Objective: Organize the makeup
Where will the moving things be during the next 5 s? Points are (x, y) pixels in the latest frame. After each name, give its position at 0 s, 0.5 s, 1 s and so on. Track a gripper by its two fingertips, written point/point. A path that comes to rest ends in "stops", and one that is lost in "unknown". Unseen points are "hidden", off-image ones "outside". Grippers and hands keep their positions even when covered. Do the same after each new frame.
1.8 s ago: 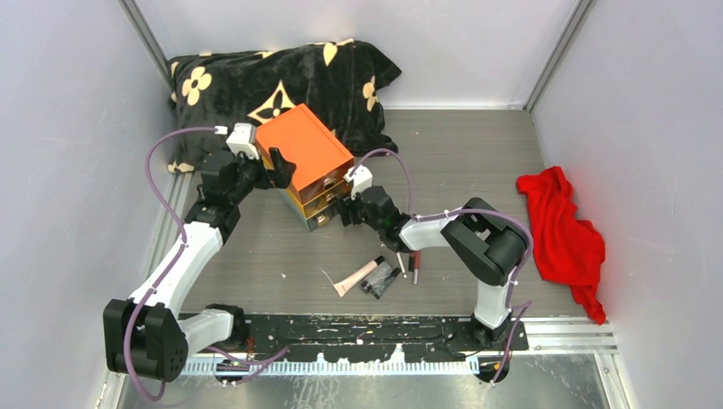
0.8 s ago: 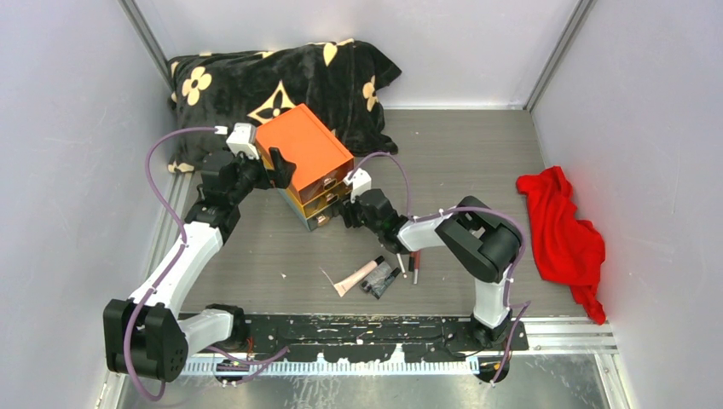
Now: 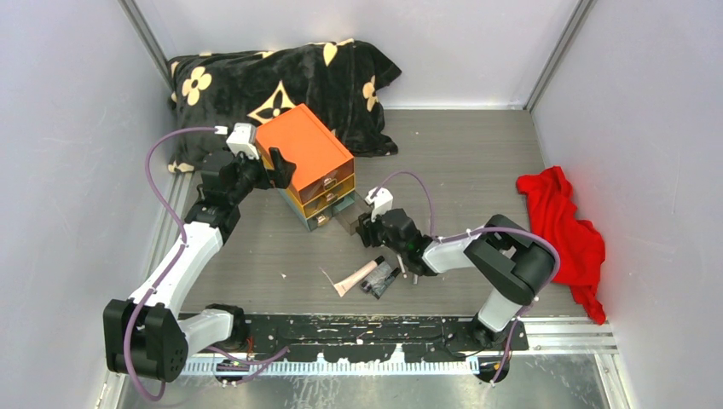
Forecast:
robot's right gripper: (358, 227)/(370, 221) (362, 231)/(373, 225) (363, 232)/(374, 226) (370, 244)/(390, 233) (372, 227)/(392, 215) (380, 242)/(400, 229) (376, 260)/(390, 243) (372, 284)/(381, 264) (376, 285)/(383, 266) (378, 290)/(383, 272) (370, 285)/(375, 271)

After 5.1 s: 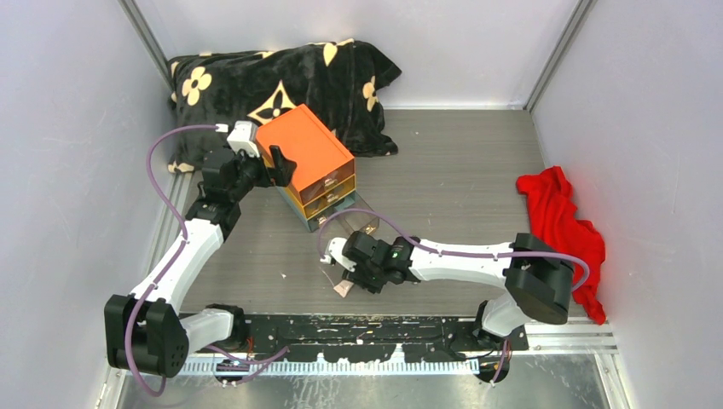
beige makeup tube: (357, 276) (354, 273) (352, 272) (346, 262) stops
robot's right gripper: (368, 283)/(373, 269) (364, 286)/(368, 273) (365, 285)/(368, 274) (371, 279)/(372, 277) (368, 269)/(380, 246) (369, 261)/(391, 238) (364, 263)/(386, 243) (363, 263)/(380, 241) (382, 267)/(387, 238) (383, 274)/(384, 247) (381, 276)/(381, 250)

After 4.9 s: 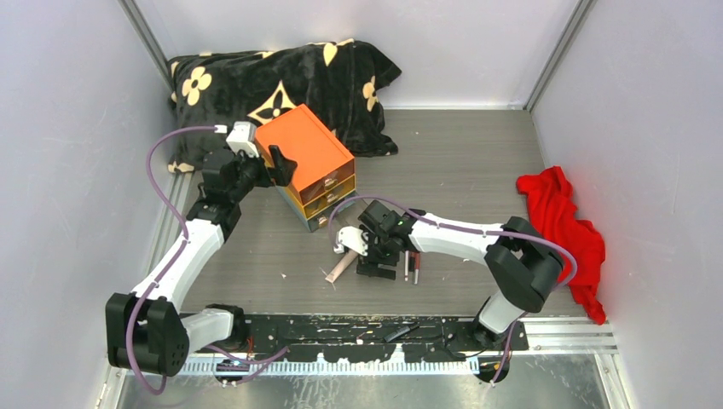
robot's right gripper: (380, 276)/(381, 249) (380, 266)/(381, 256) (376, 258)/(379, 246) (352, 224)/(357, 212) (354, 218)/(360, 208) (350, 218)/(356, 208) (350, 218)/(357, 207) (360, 222)/(370, 208) (365, 200)/(385, 181) (376, 205)/(397, 188) (366, 265)/(379, 241)

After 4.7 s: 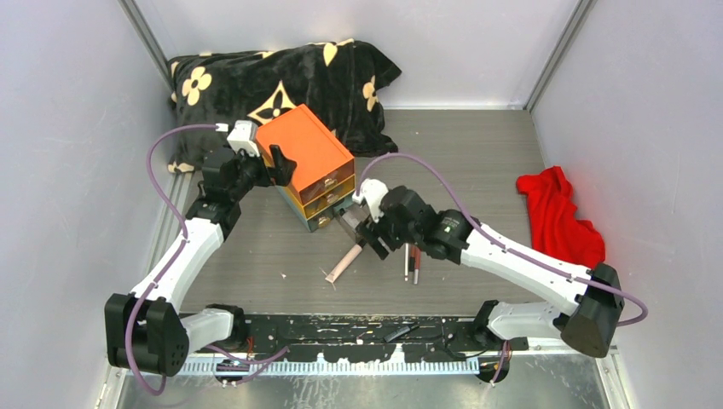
robot's right gripper: (370, 242)/(388, 221) (373, 283)/(382, 258) (387, 281)/(392, 255) (374, 264)/(382, 259) (392, 307)/(405, 304) (386, 344)/(410, 339) (391, 337)/(415, 339) (403, 329)/(422, 331) (389, 321)/(407, 326) (384, 331)/(402, 336) (393, 332)/(411, 335)

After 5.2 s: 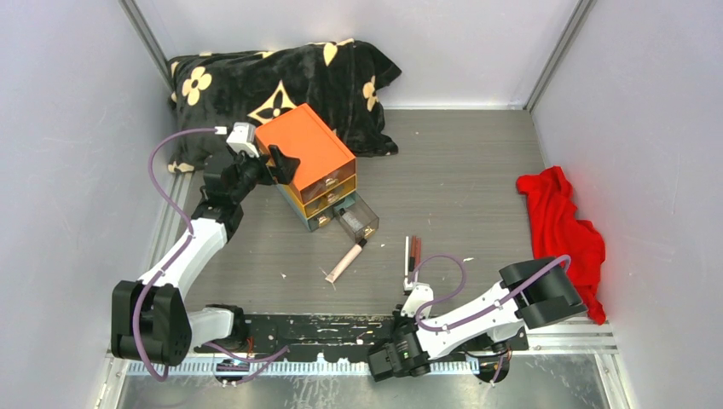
robot's right gripper: (399, 329)/(404, 330) (373, 317)/(374, 317) (375, 243)/(376, 243) (370, 202)/(371, 202) (362, 206)/(363, 206) (347, 222)/(360, 212) (355, 218)/(373, 203) (360, 222)/(376, 197) (379, 187)/(399, 172) (369, 195)/(379, 180) (354, 246)/(366, 222)

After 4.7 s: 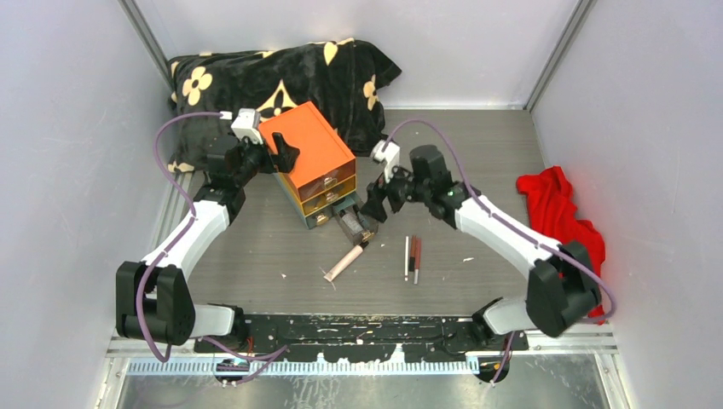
robot's right gripper: (360, 211)/(374, 192) (354, 263)/(364, 236) (343, 273)/(345, 243) (344, 283)/(342, 255) (335, 275)/(333, 253) (340, 259)/(340, 252) (344, 266)/(345, 252) (346, 270)/(347, 257) (345, 267)/(346, 256) (346, 266)/(347, 255) (344, 272)/(345, 260)

